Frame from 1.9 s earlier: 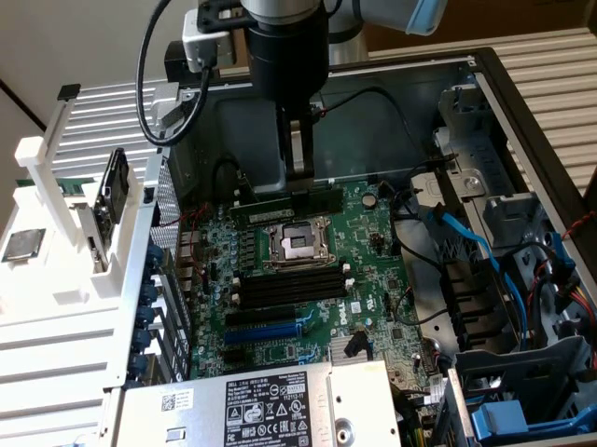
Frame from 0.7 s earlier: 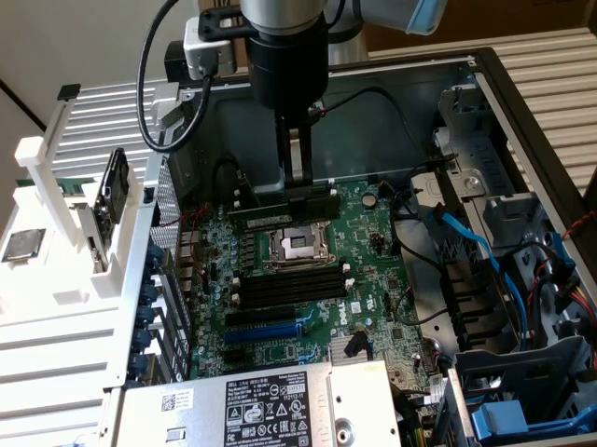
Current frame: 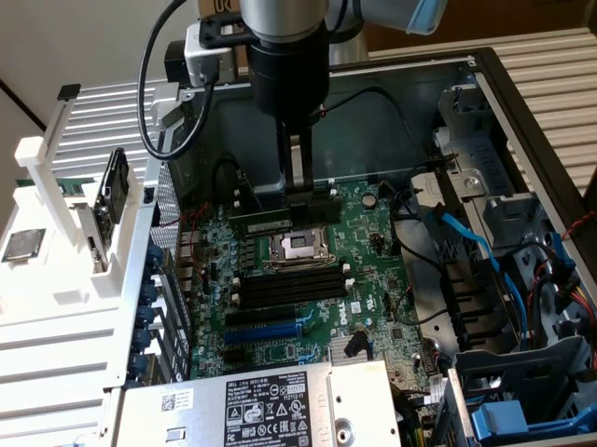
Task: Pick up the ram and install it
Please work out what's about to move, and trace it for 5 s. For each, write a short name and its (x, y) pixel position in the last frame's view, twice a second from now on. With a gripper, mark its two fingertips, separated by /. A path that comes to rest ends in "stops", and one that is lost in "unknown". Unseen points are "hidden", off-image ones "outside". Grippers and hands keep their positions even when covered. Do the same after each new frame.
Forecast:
green RAM stick: (285, 219) (287, 223) (289, 225) (289, 227) (289, 228) (289, 228) (289, 233) (290, 239) (290, 244) stops
black robot gripper: (300, 220)/(299, 216) (302, 224)/(301, 220) (304, 226)/(303, 223) (304, 228)/(303, 224) (304, 229)/(303, 225) (303, 229)/(302, 225) (304, 234)/(303, 231) (306, 240)/(305, 236) (307, 245)/(306, 241) stops

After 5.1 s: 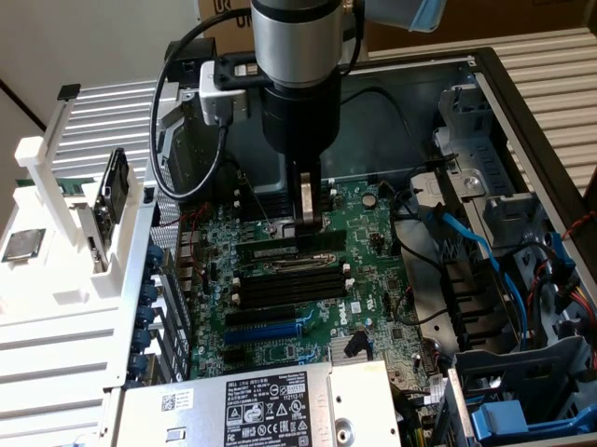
green RAM stick: (291, 247) (292, 249) (292, 250) (292, 250) (292, 250) (292, 253) (293, 260) (293, 267) (293, 271) stops
black robot gripper: (308, 249)/(307, 245) (308, 250)/(307, 247) (309, 252)/(308, 248) (309, 252)/(308, 248) (309, 252)/(308, 248) (309, 255)/(308, 251) (310, 261)/(309, 257) (311, 267)/(310, 263) (311, 271)/(310, 268) stops

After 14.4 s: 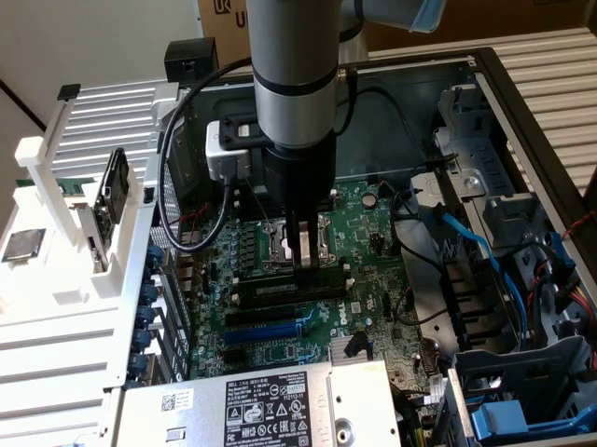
black robot gripper: (306, 285)/(305, 281) (306, 286)/(305, 282) (306, 286)/(305, 282) (306, 286)/(305, 282) (304, 284)/(303, 278) (302, 281)/(301, 274) (301, 279)/(300, 271) stops

